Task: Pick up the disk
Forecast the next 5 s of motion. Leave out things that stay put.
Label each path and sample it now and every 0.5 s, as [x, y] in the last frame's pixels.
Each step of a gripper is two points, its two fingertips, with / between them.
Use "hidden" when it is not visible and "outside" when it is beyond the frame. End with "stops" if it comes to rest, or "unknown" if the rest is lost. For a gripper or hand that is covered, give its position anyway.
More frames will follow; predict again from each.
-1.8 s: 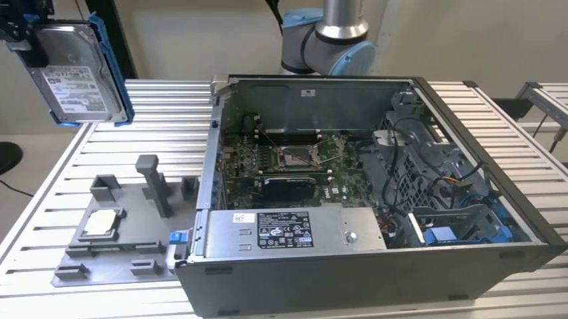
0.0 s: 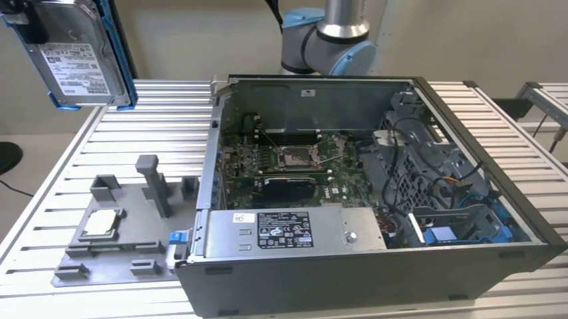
hard disk in blue caddy: [75, 50] [94, 51] [113, 51] [132, 51] [150, 51] [168, 51] [184, 51] [200, 51] [216, 51] [234, 51] [252, 51]
gripper: [45, 37]/[45, 37] [65, 38]/[65, 38] [84, 38]/[84, 38] [104, 38]/[104, 38] [123, 38]/[123, 38] [142, 38]/[142, 38] [160, 38]/[160, 38] [178, 38]/[178, 38] [196, 38]/[196, 38] [214, 38]/[214, 38] [232, 39]/[232, 39]

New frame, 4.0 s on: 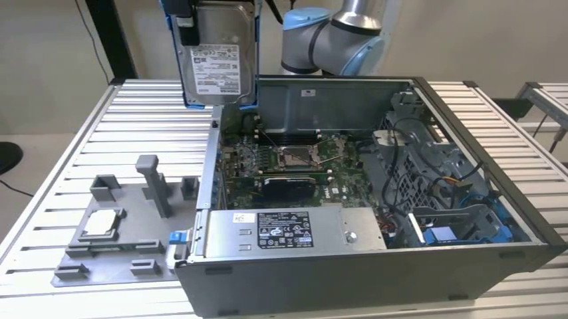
hard disk in blue caddy: [216, 51] [234, 51] [252, 51] [270, 51] [288, 51] [303, 52] [319, 52] [334, 52] [350, 52] [367, 53] [383, 53]
gripper: [196, 38]/[196, 38] [214, 38]/[214, 38] [232, 39]/[232, 39] [250, 39]/[250, 39] [267, 39]/[267, 39] [284, 39]/[284, 39] [300, 39]/[300, 39] [317, 39]/[317, 39] [333, 39]/[333, 39] [350, 39]/[350, 39] [366, 39]/[366, 39]

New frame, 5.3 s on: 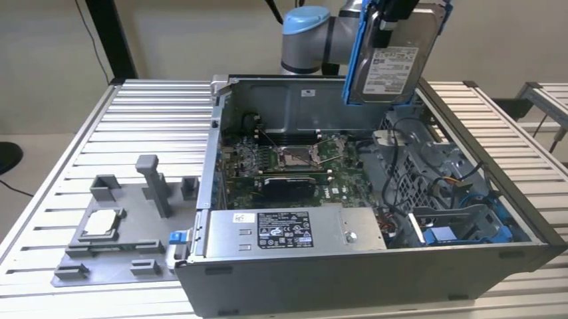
hard disk in blue caddy: [393, 53] [409, 53] [421, 53] [430, 54] [434, 55] [440, 59] [447, 65] [451, 69] [454, 72] [460, 75] [463, 77]
gripper: [375, 39]/[375, 39] [391, 39]/[391, 39] [406, 39]/[406, 39] [414, 39]/[414, 39] [419, 41]/[419, 41] [424, 45]/[424, 45] [429, 50]/[429, 50] [434, 55]/[434, 55] [438, 58]/[438, 58] [442, 61]/[442, 61] [445, 63]/[445, 63]

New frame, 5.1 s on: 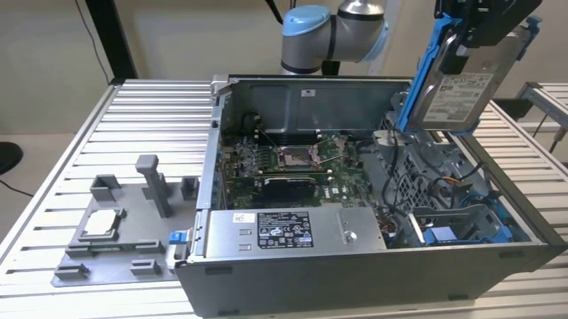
hard disk in blue caddy: [464, 78] [470, 83] [476, 89] [482, 95] [489, 102] [497, 110] [505, 119] [512, 127] [523, 139] [523, 151] [512, 156]
gripper: [446, 64]/[446, 64] [451, 69]/[451, 69] [456, 74]/[456, 74] [462, 80]/[462, 80] [468, 86]/[468, 86] [475, 91]/[475, 91] [484, 97]/[484, 97] [497, 108]/[497, 108] [509, 123]/[509, 123] [510, 134]/[510, 134] [498, 140]/[498, 140]

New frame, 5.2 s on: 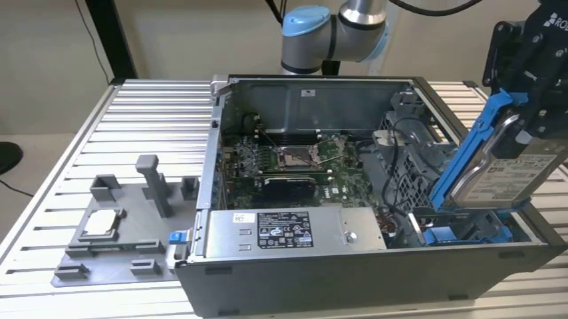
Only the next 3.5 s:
hard disk in blue caddy: [508, 158] [503, 164] [499, 168] [498, 168] [497, 168] stops
gripper: [496, 143]/[496, 143] [491, 149]/[491, 149] [488, 153]/[488, 153] [486, 154]/[486, 154] stops

